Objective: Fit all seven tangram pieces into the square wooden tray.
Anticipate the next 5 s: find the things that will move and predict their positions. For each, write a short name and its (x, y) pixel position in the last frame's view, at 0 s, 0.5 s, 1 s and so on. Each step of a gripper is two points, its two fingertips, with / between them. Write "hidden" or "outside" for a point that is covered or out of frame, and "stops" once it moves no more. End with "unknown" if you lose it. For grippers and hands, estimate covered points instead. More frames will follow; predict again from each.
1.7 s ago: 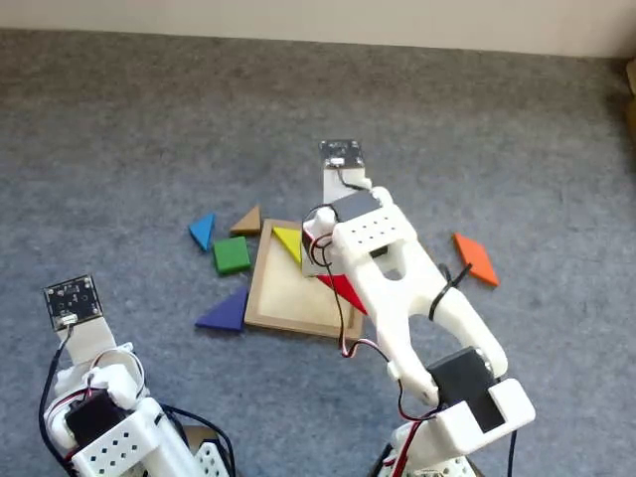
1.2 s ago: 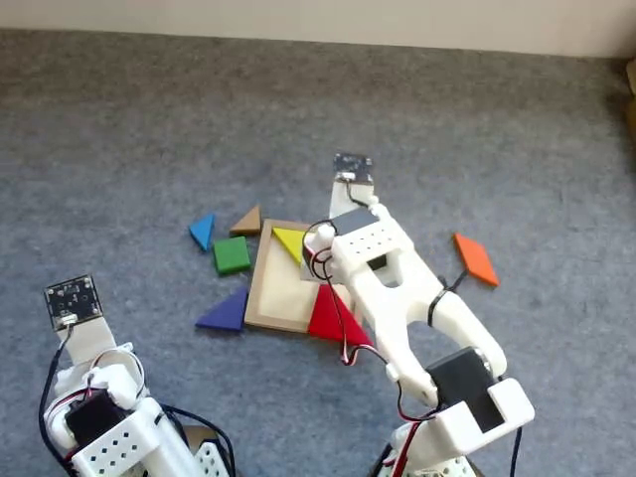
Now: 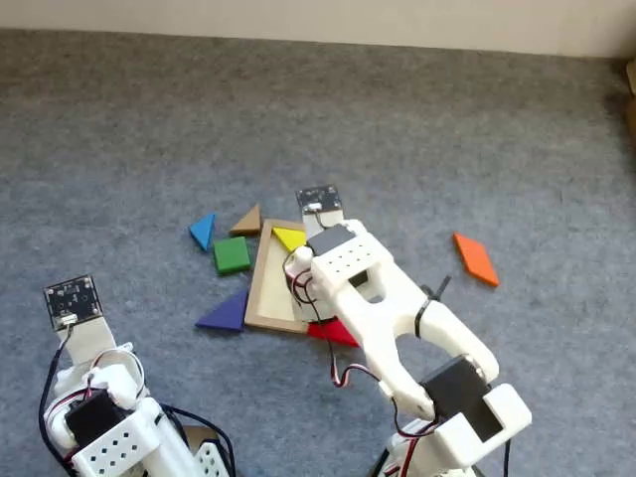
red large triangle: (335, 317) (339, 308) (344, 303) (345, 304) (346, 304) (348, 305) (349, 306) (349, 305) (351, 301) hidden hidden
right gripper: (328, 307)/(343, 304) (322, 299)/(335, 297) (322, 288)/(333, 287) (339, 283)/(349, 282) (344, 284)/(354, 283) (340, 276)/(350, 274) (350, 268)/(360, 267) (351, 293)/(361, 292) (346, 313)/(356, 310) (340, 317)/(350, 314) (334, 308)/(344, 305)

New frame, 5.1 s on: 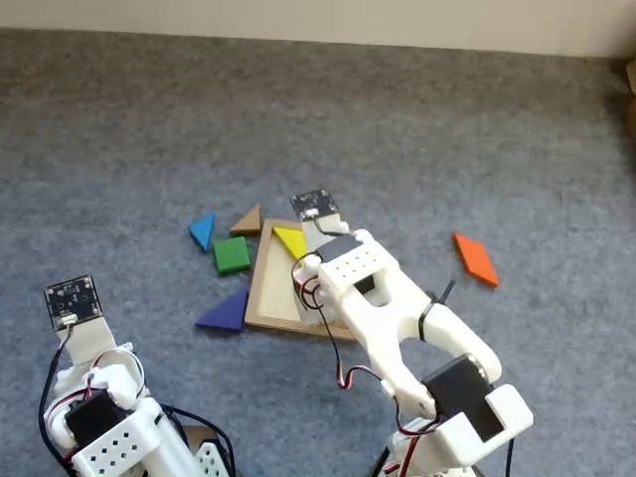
orange parallelogram: (476, 259) (476, 259) (476, 259) (476, 259) (476, 259) (476, 259) hidden hidden (476, 259) (444, 273) (413, 288)
right gripper: (333, 305)/(343, 302) (334, 288)/(344, 286) (340, 286)/(350, 284) (347, 283)/(357, 282) (349, 276)/(359, 275) (358, 260)/(368, 261) (407, 249)/(417, 250) (443, 247)/(461, 250) (458, 248)/(488, 254) (451, 252)/(481, 257) (444, 256)/(474, 261)

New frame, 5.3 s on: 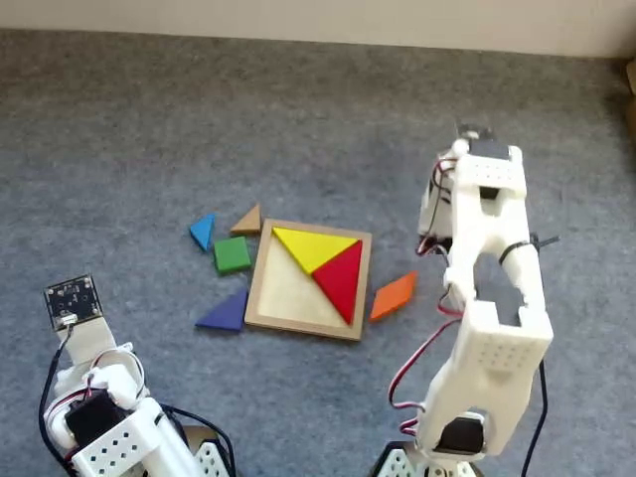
orange parallelogram: (394, 296) (394, 296) (394, 296) (394, 296) (393, 297) (391, 299) (396, 312) (405, 328) (384, 300) (335, 292) (310, 283)
right gripper: (439, 258)/(470, 262) (429, 268)/(458, 261) (415, 291)/(432, 270) (405, 305)/(407, 277) (400, 314)/(394, 284) (399, 314)/(396, 286) (401, 322)/(399, 299) (405, 338)/(408, 316) (380, 311)/(393, 290) (331, 299)/(351, 287) (304, 285)/(327, 279)

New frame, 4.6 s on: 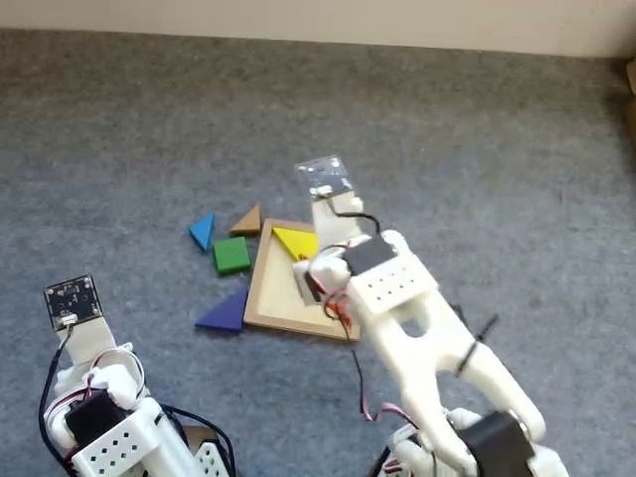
red large triangle: (341, 279) (341, 279) (341, 279) (341, 279) hidden hidden (328, 275) stops
orange parallelogram: (325, 290) (307, 281) (288, 273) (277, 268) (275, 268) (273, 269) (269, 257) stops
square wooden tray: (308, 279) (308, 279) (308, 279) (308, 279) (308, 279) (307, 278) (300, 274) stops
dark purple triangle: (228, 313) (228, 313) (228, 313) (228, 313) (228, 313) (228, 313) (216, 311) stops
right gripper: (321, 296)/(343, 286) (300, 282)/(323, 278) (280, 269)/(303, 269) (270, 262)/(293, 265) (277, 268)/(299, 266) (284, 273)/(305, 267) (282, 266)/(304, 258) (283, 255)/(306, 247) (291, 257)/(315, 249) (327, 240)/(344, 234) (369, 217)/(379, 215)

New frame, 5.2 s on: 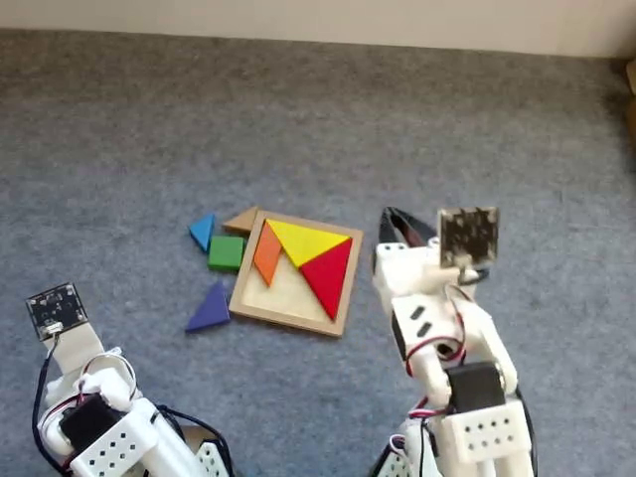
left gripper: (102, 376)/(94, 379) (102, 376)/(94, 379) (102, 376)/(94, 379) (102, 376)/(94, 379) (102, 376)/(94, 379) (103, 375)/(95, 378) (145, 357)/(137, 357) (159, 356)/(151, 354) (174, 321)/(161, 317) (189, 286)/(172, 281) (204, 250)/(182, 244)
right gripper: (386, 208)/(393, 208) (395, 231)/(401, 232) (407, 263)/(413, 264) (429, 331)/(436, 331) (437, 358)/(445, 358) stops

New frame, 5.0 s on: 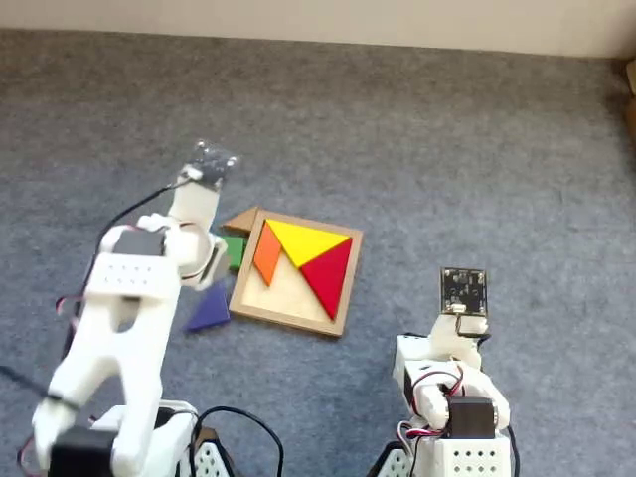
light blue small triangle: hidden hidden hidden (203, 231) (204, 236) (197, 231) hidden hidden hidden (304, 296) (304, 296)
left gripper: (204, 250)/(182, 244) (207, 246)/(183, 240) (210, 242)/(183, 235) (213, 238)/(185, 232) (212, 238)/(192, 233) (205, 231)/(187, 228) (234, 248)/(218, 241) (258, 265)/(245, 254) (274, 279)/(262, 265) (291, 292)/(278, 277) (291, 296)/(279, 281)

